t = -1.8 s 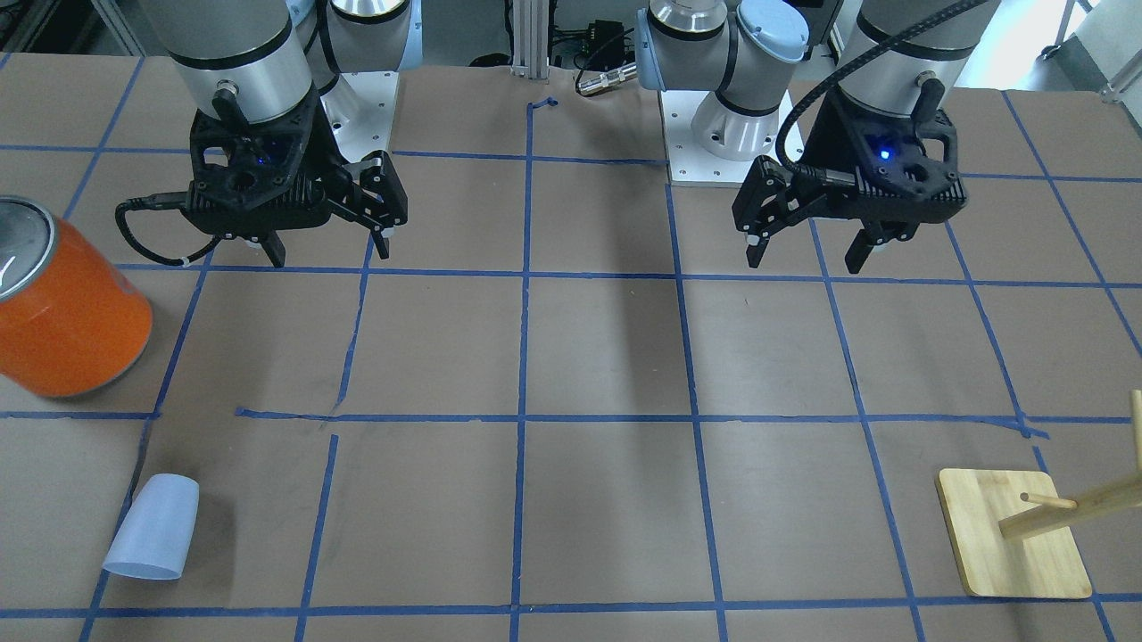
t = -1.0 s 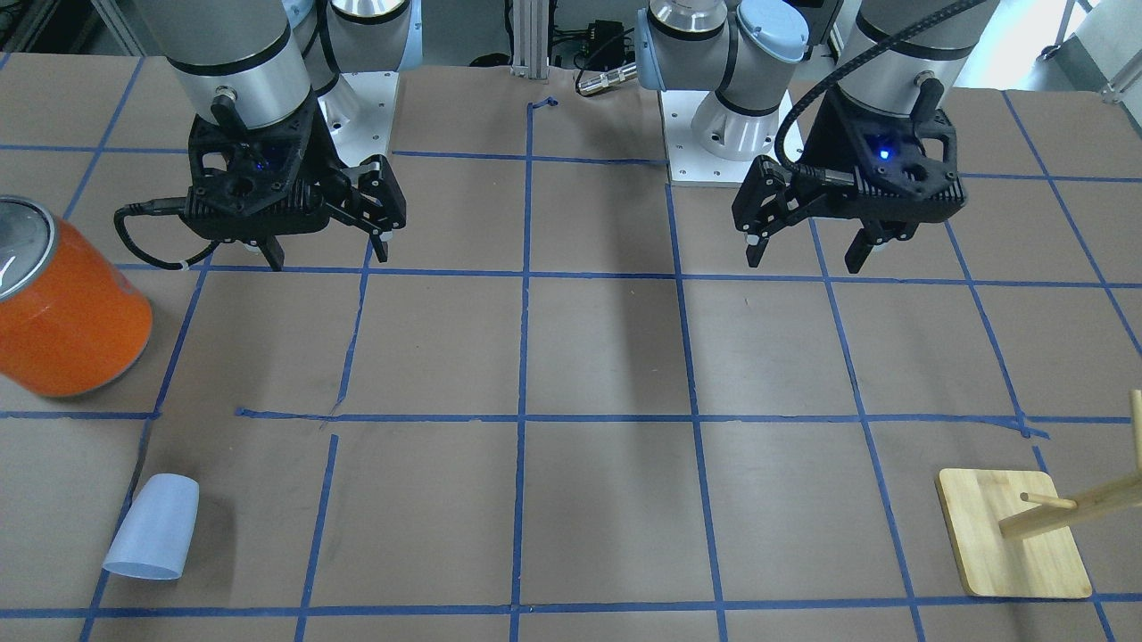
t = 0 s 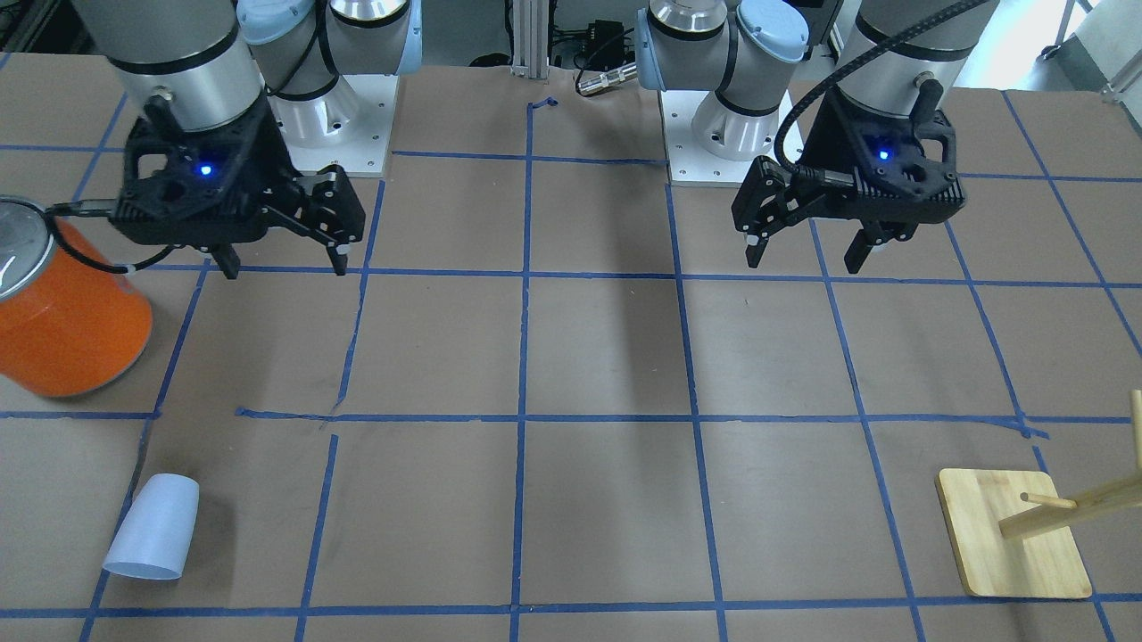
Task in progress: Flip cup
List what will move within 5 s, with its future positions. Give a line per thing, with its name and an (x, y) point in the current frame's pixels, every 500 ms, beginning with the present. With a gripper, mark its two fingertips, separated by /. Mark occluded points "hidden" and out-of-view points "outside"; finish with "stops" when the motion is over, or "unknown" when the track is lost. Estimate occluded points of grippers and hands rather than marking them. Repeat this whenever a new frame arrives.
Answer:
light blue cup: (153, 528) (153, 528) (153, 528) (155, 527) (159, 526) (254, 515) (414, 495) (501, 477) (550, 458) (561, 444) (566, 433)
robot's right gripper: (302, 288)/(205, 287) (200, 444)/(116, 429) (191, 547)/(114, 539) (191, 555)/(119, 549) (196, 554)/(136, 549) (277, 544)/(211, 552) (464, 496)/(406, 528) (551, 451)/(520, 499) (575, 436)/(573, 487) (582, 412)/(587, 460) (581, 405)/(586, 458)

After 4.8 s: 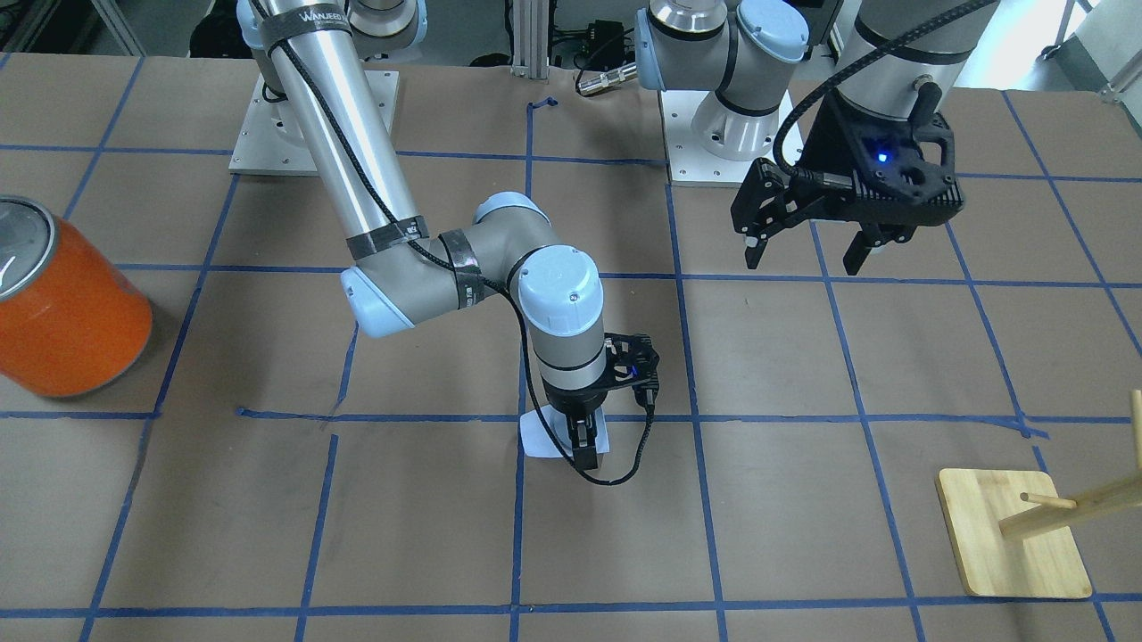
robot's left gripper: (843, 270)/(753, 264) (843, 270)/(753, 264) (841, 269)/(752, 262) (827, 284)/(742, 275) (788, 345)/(719, 333) (705, 426)/(652, 416) (630, 443)/(581, 437) (612, 448)/(564, 445) (597, 433)/(552, 432) (581, 438)/(550, 437) (566, 445)/(563, 445)
robot's right gripper: (582, 407)/(587, 456) (580, 400)/(585, 458) (524, 360)/(514, 425) (403, 260)/(356, 325) (358, 211)/(268, 252) (334, 202)/(236, 210) (331, 192)/(235, 189) stops

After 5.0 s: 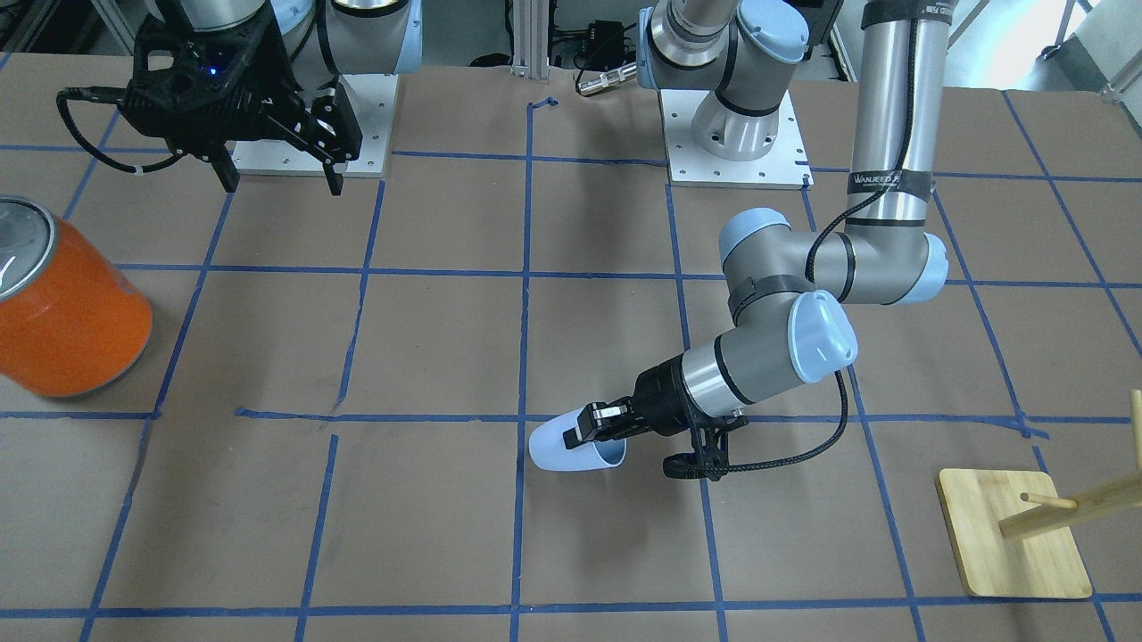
light blue cup: (578, 440) (648, 455) (717, 470) (787, 500) (828, 521) hidden hidden (828, 523) stops
robot's left gripper: (567, 444)/(562, 444) (588, 460)/(585, 460) (682, 466)/(678, 466) (782, 492)/(777, 492) (807, 527)/(803, 527) (799, 531)/(795, 530) (818, 530)/(791, 525) (874, 448)/(788, 439) (857, 303)/(761, 301) (846, 252)/(750, 249) (849, 245)/(754, 243)

